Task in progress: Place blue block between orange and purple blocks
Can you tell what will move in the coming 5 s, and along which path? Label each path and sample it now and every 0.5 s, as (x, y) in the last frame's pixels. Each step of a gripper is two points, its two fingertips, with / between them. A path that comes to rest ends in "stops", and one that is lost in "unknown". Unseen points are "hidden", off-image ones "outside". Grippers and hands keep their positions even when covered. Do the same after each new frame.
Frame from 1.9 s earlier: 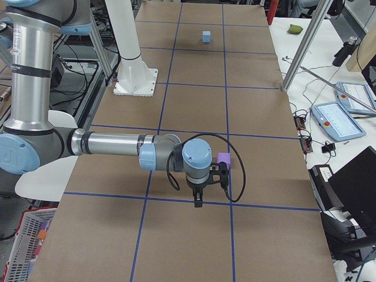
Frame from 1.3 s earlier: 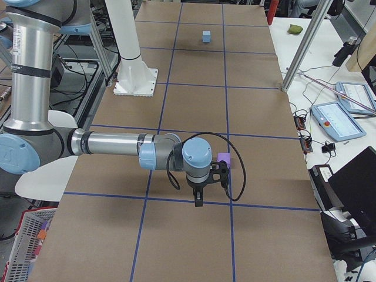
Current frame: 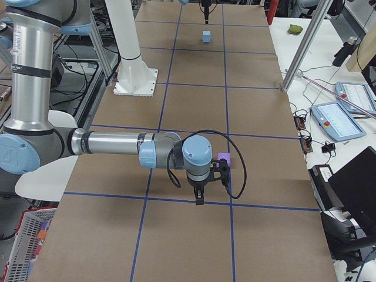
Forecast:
light blue block: (206, 36) (206, 36) (206, 36) (206, 36) (206, 36) (211, 38) (212, 49) (211, 65) (211, 79) (210, 81) (209, 83)
robot's left gripper: (207, 18)/(207, 23) (205, 26)/(205, 33) (206, 30)/(206, 36) (207, 31)/(206, 38) (206, 34)/(206, 38) (209, 34)/(209, 38) (211, 49)/(212, 53) (211, 70)/(212, 74) (210, 76)/(210, 82) (208, 80)/(208, 85) (212, 72)/(213, 79)
robot's right gripper: (198, 178)/(199, 200) (198, 177)/(200, 199) (199, 177)/(201, 198) (200, 176)/(203, 197) (202, 173)/(205, 195) (203, 171)/(206, 192) (204, 168)/(207, 189) (206, 159)/(208, 180) (217, 133)/(217, 153) (226, 87)/(225, 104) (221, 58)/(219, 70)

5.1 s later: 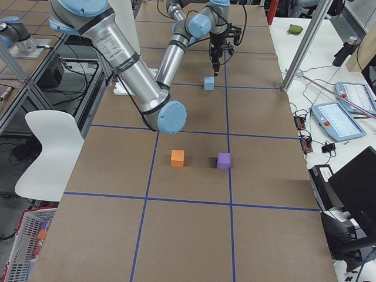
light blue block: (209, 83) (209, 83) (209, 83) (209, 83) (209, 83) (209, 80) (209, 77) (209, 87) (211, 107) (210, 129) (208, 152)
robot's left gripper: (214, 68)/(215, 75) (221, 48)/(221, 54) (223, 24)/(222, 29) (224, 18)/(223, 24) (224, 18)/(223, 23) (224, 18)/(223, 24) (224, 17)/(223, 23) (224, 15)/(223, 20) (223, 6)/(221, 12) (218, 3)/(215, 8) (216, 3)/(214, 8)
robot's right gripper: (218, 54)/(215, 66) (213, 49)/(210, 59) (213, 61)/(213, 70) (210, 71)/(210, 80) (209, 75)/(210, 84) (208, 79)/(210, 87) (209, 80)/(210, 85) (208, 76)/(208, 82) (211, 100)/(213, 106) (209, 130)/(211, 139) (208, 148)/(209, 157)

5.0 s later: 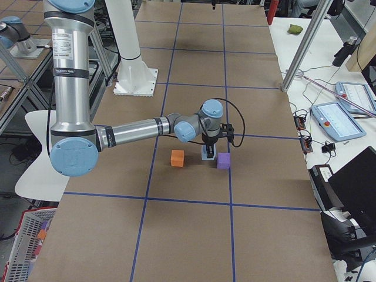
light blue block: (209, 152) (204, 154) (202, 157) (200, 160) (200, 160) (200, 160) hidden hidden hidden hidden hidden
robot's left gripper: (216, 3)/(214, 8) (216, 3)/(214, 9) (217, 3)/(214, 9) (217, 3)/(215, 9) (218, 3)/(215, 9) (217, 3)/(215, 8) outside/(215, 5) outside stops
robot's right gripper: (208, 148)/(209, 157) (204, 150)/(204, 160) (202, 154)/(201, 163) (201, 152)/(201, 166) (205, 146)/(204, 160) (209, 153)/(211, 169) (204, 172)/(206, 193) (199, 182)/(200, 203) stops

